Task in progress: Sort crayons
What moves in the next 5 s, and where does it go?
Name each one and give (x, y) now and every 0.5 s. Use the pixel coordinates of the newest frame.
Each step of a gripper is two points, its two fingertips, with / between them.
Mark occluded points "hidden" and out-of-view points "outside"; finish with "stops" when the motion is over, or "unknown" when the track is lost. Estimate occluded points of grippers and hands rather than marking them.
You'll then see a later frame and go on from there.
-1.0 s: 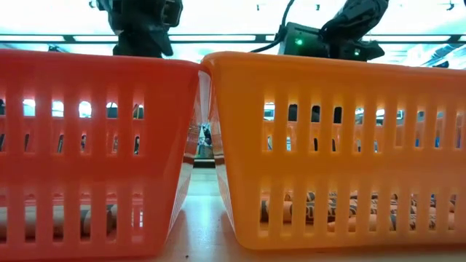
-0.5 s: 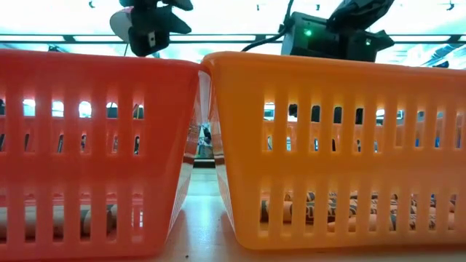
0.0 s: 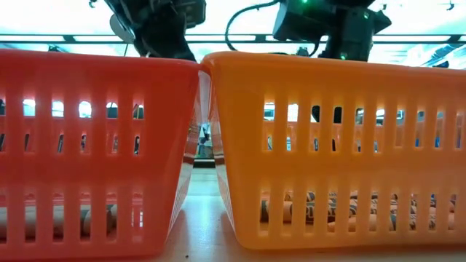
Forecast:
orange crayon: hidden hidden (372, 48) (350, 132) (348, 199) stops
left gripper: (192, 61)/(197, 77) (194, 54)/(196, 71) (213, 34)/(211, 52) outside outside outside outside (128, 6)/(126, 20) (111, 12)/(110, 25) (112, 14)/(112, 27) (127, 28)/(127, 42)
right gripper: (325, 151)/(338, 151) (357, 73)/(366, 78) (381, 43)/(386, 54) (359, 118)/(367, 125) (341, 111)/(352, 112) (297, 0)/(296, 2) outside (316, 16)/(315, 28) (344, 22)/(344, 33) (367, 15)/(367, 26) (379, 21)/(378, 30)

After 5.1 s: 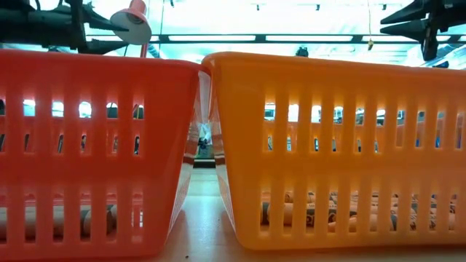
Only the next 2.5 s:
left gripper: (129, 30)/(129, 44) (133, 47)/(132, 61) (132, 51)/(131, 65) (120, 78)/(118, 91) (116, 100)/(115, 111) (116, 100)/(115, 111)
right gripper: (380, 22)/(380, 31) (361, 50)/(360, 59) (366, 67)/(366, 77) (367, 69)/(367, 78) stops

